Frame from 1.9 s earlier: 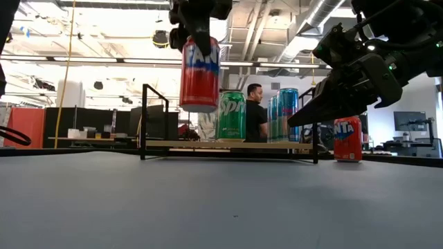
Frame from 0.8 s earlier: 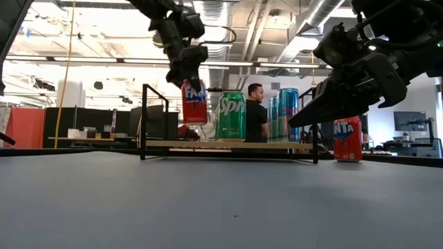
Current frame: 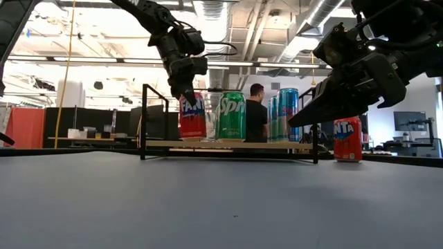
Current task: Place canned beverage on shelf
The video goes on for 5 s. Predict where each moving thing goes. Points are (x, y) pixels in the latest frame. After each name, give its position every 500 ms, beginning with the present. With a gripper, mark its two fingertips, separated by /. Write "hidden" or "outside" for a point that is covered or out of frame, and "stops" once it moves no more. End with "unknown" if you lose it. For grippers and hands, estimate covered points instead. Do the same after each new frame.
robot's left gripper: (192, 110)/(194, 104) (191, 111)/(193, 105) (187, 113)/(189, 106) (183, 93)/(186, 87) (197, 71)/(198, 62) (187, 81)/(187, 81) (188, 92)/(188, 92) (188, 104)/(188, 104) stops

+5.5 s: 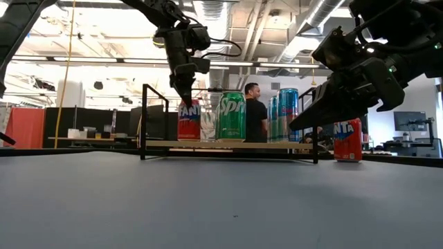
robot's left gripper: (189, 106)/(189, 106) (188, 114)/(188, 114) (187, 108)/(187, 108) (184, 45)/(184, 45) (161, 28)/(161, 28) (148, 46)/(148, 46) (148, 42)/(148, 42) (126, 13)/(126, 13) (110, 26)/(110, 26) (113, 36)/(113, 36) (113, 41)/(113, 41)
robot's right gripper: (290, 128)/(290, 128) (290, 129)/(290, 129) (289, 128)/(289, 128) (288, 119)/(288, 119) (329, 61)/(329, 61) (365, 61)/(365, 61) (367, 73)/(368, 73) (346, 92)/(355, 94) (342, 110)/(353, 112) (339, 110)/(350, 111) (341, 115)/(353, 117)

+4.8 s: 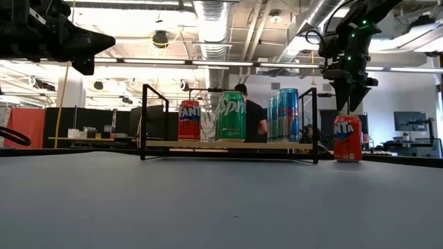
red Fanta can: (347, 139) (347, 139) (346, 138) (347, 138) (347, 139) (347, 139) (347, 139) (347, 138) (348, 134) (313, 104) (268, 68)
robot's left gripper: (113, 40)/(113, 40) (113, 55)/(113, 55) (112, 61)/(112, 61) (114, 62)/(114, 62) (113, 67)/(113, 67) stops
robot's right gripper: (340, 111)/(351, 112) (339, 115)/(351, 117) (341, 121)/(353, 122) (340, 117)/(350, 118) (336, 114)/(347, 115) (332, 107)/(345, 108) (339, 120)/(355, 121) (338, 128)/(354, 129) (341, 127)/(352, 127) (334, 82)/(346, 82) (275, 23)/(282, 28)

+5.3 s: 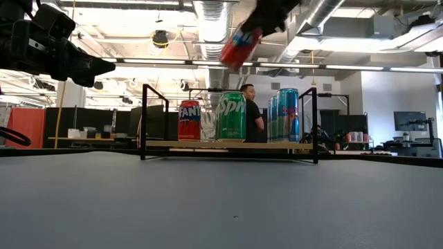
red Fanta can: (242, 46) (200, 65) (193, 82) (194, 99) (195, 116) stops
robot's right gripper: (243, 30)/(248, 37) (201, 48)/(204, 55) (193, 88)/(196, 93) (196, 98)/(198, 102) (197, 101)/(199, 105) (195, 101)/(198, 105) (193, 77)/(197, 82) outside/(209, 23) outside outside outside

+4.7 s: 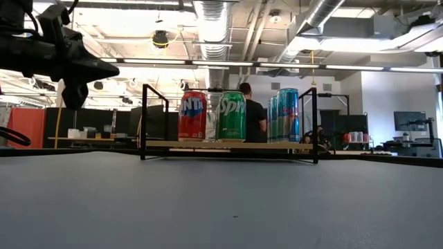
robot's left gripper: (117, 71)/(117, 71) (118, 76)/(117, 69) (118, 83)/(116, 60) (113, 76)/(105, 50) (122, 66)/(119, 52) (178, 51)/(178, 48) (209, 95)/(209, 95) (211, 103)/(211, 103) (210, 104)/(210, 104) (204, 103)/(204, 103) (199, 104)/(199, 104)

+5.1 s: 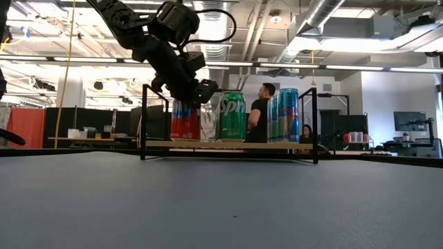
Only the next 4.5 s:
robot's left gripper: (199, 104)/(199, 104) (206, 101)/(206, 101) (191, 116)/(191, 116) (185, 121)/(185, 121) (186, 121)/(186, 121) (187, 120)/(187, 120) (189, 119)/(189, 119) (190, 120)/(190, 120) (189, 79)/(189, 79) (149, 33)/(149, 33)

